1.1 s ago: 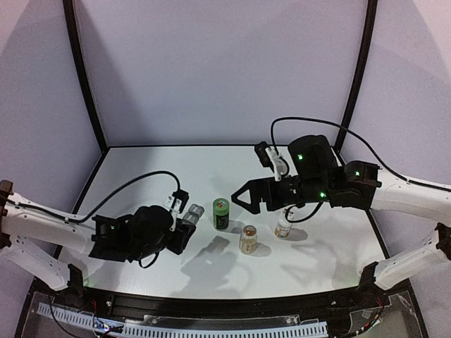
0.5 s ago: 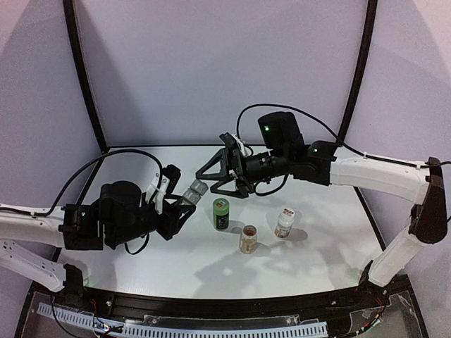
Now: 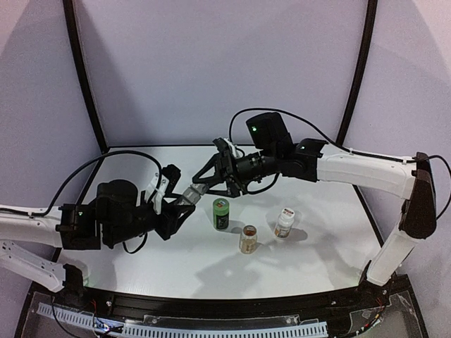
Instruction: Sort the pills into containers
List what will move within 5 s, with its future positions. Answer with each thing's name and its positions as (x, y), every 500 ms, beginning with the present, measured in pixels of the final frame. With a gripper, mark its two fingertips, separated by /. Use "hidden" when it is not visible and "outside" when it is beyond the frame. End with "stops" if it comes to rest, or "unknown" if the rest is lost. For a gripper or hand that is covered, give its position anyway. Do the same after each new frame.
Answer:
gray translucent pill organizer: (191, 195) (189, 193) (192, 193) (198, 198) (200, 203) (202, 206) (203, 210) (205, 220) (204, 225) (195, 247) (191, 261)
left gripper: (195, 206)/(181, 196) (199, 207)/(181, 191) (204, 207)/(179, 185) (209, 208)/(184, 185) (217, 212)/(194, 191) (215, 207)/(196, 192) (215, 211)/(202, 201) (218, 220)/(210, 213) (218, 224)/(203, 213) (168, 199)/(154, 190) (131, 192)/(123, 178)
right gripper: (204, 191)/(192, 180) (201, 187)/(192, 179) (202, 187)/(195, 180) (205, 191)/(199, 186) (206, 196)/(200, 191) (206, 197)/(200, 193) (207, 200)/(202, 196) (209, 209)/(204, 206) (208, 213)/(202, 211) (199, 237)/(194, 234) (187, 245)/(183, 242)

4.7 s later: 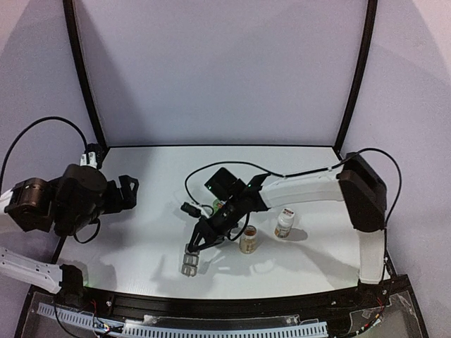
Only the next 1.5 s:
left gripper: (137, 182)/(129, 177) (127, 198)/(120, 179) (101, 184)/(91, 166) (104, 195)/(95, 178)
right gripper: (194, 251)/(188, 249) (183, 241)/(179, 237) (281, 177)/(271, 171) (318, 206)/(313, 193)

